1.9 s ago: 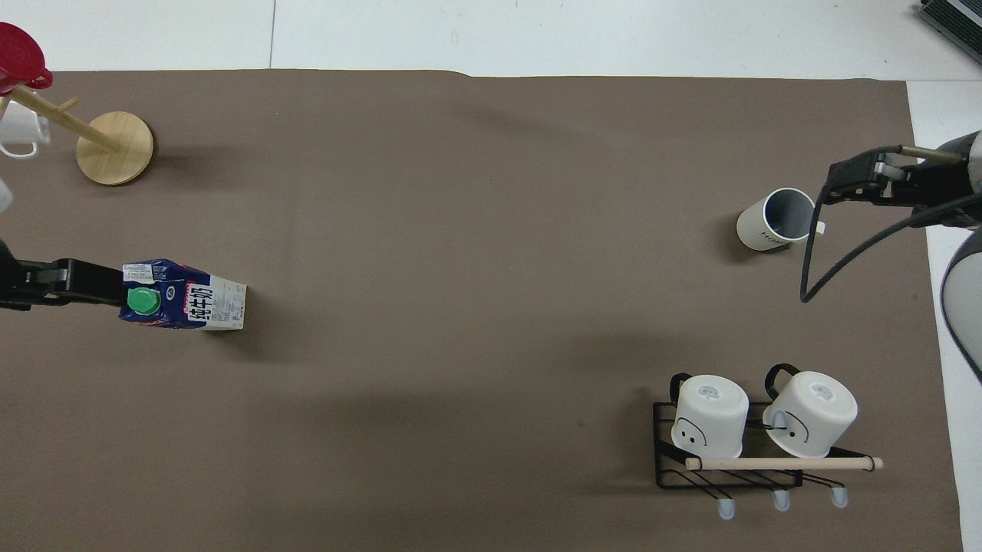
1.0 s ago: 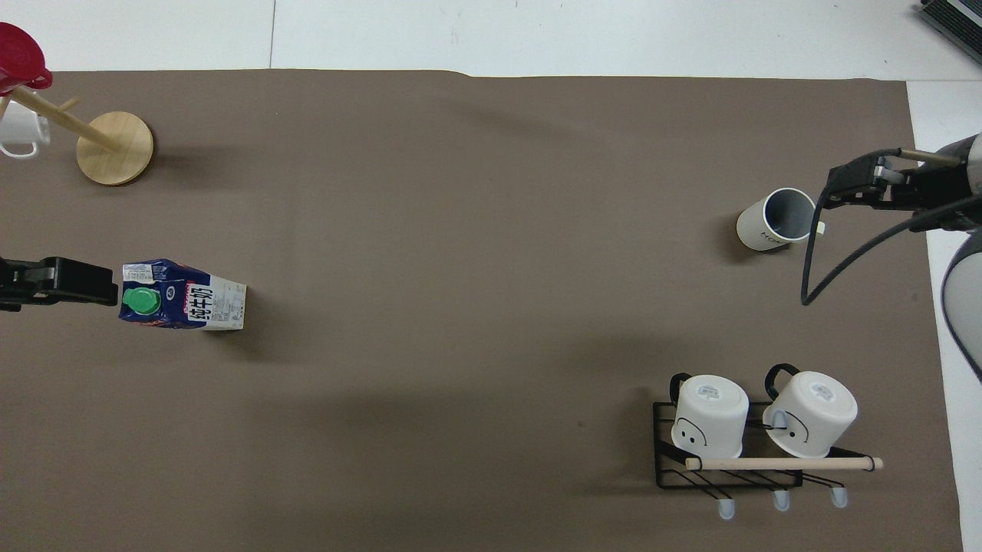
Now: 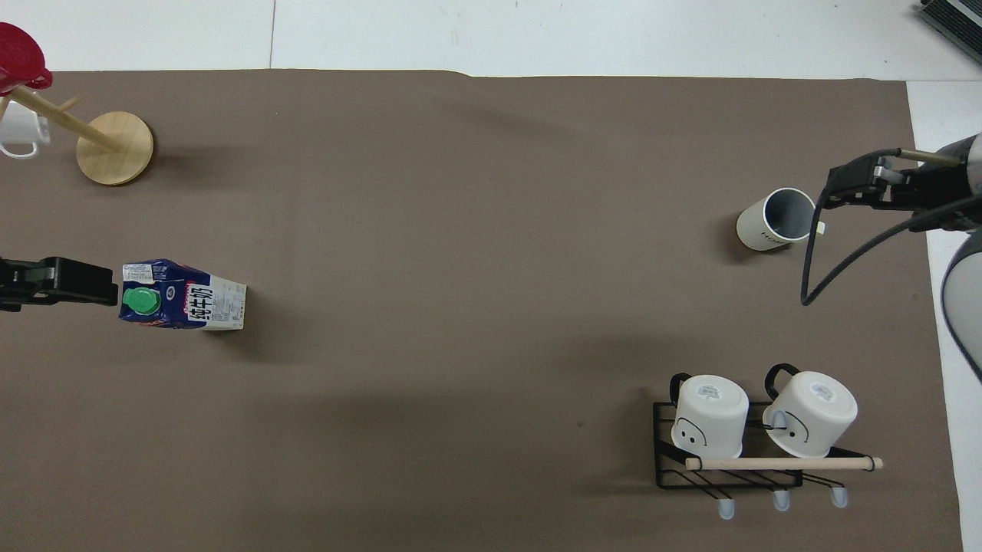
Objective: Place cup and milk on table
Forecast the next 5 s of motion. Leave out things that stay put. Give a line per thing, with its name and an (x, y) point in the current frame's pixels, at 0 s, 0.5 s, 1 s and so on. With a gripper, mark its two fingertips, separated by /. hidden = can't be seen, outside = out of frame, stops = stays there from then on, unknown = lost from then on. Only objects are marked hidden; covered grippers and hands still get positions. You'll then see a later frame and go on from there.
white cup with dark interior: (776, 219) (776, 219) (776, 219) (776, 219) (776, 219) (774, 218) (764, 212) (725, 200) (651, 207) hidden hidden
robot's left gripper: (106, 291)/(16, 298) (106, 291)/(16, 298) (106, 291)/(16, 298) (106, 291)/(16, 298) (107, 291)/(17, 298) (113, 292)/(24, 297) (105, 297)/(18, 298) (132, 303)/(50, 303) (160, 303)/(86, 300) (184, 301)/(117, 296) (186, 297)/(122, 291)
robot's right gripper: (913, 219)/(831, 199) (912, 213)/(830, 192) (871, 203)/(800, 186) (810, 208)/(750, 195) (777, 215)/(723, 204) (765, 216)/(728, 210) (747, 207)/(744, 206) (695, 185)/(692, 185) (599, 203)/(595, 203) (486, 260)/(482, 260) (425, 305)/(422, 305)

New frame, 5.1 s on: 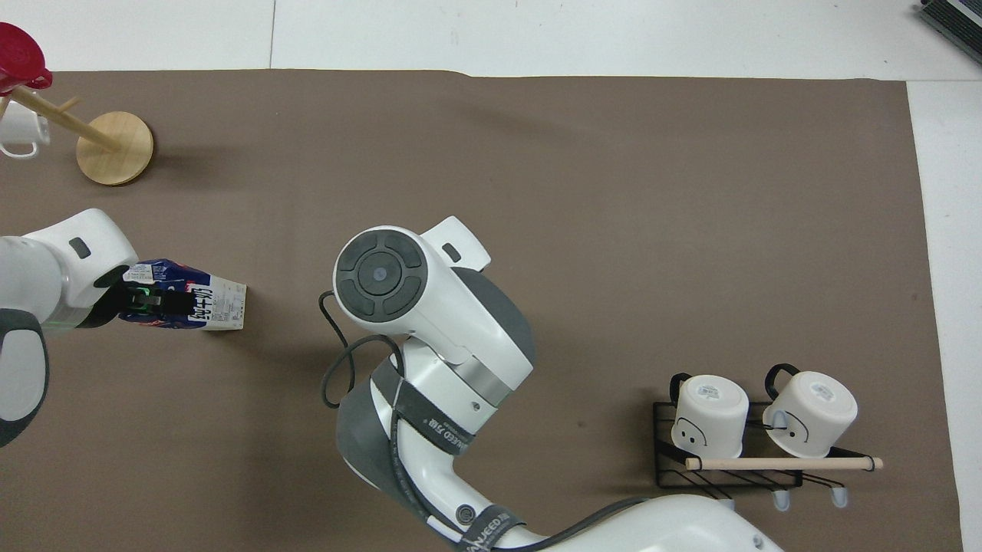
blue milk carton with green cap: (183, 296) (183, 296) (183, 296) (183, 296) (183, 294) (222, 299) (305, 313) (326, 317) (333, 316) (341, 319) (341, 320)
robot's left gripper: (184, 297)/(128, 291) (180, 295)/(136, 290) (177, 294)/(141, 290) (174, 294)/(144, 290) (168, 290)/(139, 287) (223, 289)/(192, 288) (310, 309)/(280, 310) (329, 310)/(300, 312) (329, 309)/(301, 311) (342, 311)/(306, 313) (341, 301)/(272, 305)
robot's right gripper: (415, 312)/(411, 312) (409, 315)/(406, 315) (413, 320)/(408, 320) (442, 308)/(393, 301) (570, 277)/(499, 256) (787, 258)/(704, 234) (924, 256)/(829, 245) (957, 254)/(859, 247) (953, 255)/(855, 250) (944, 255)/(848, 250) (953, 256)/(858, 249)

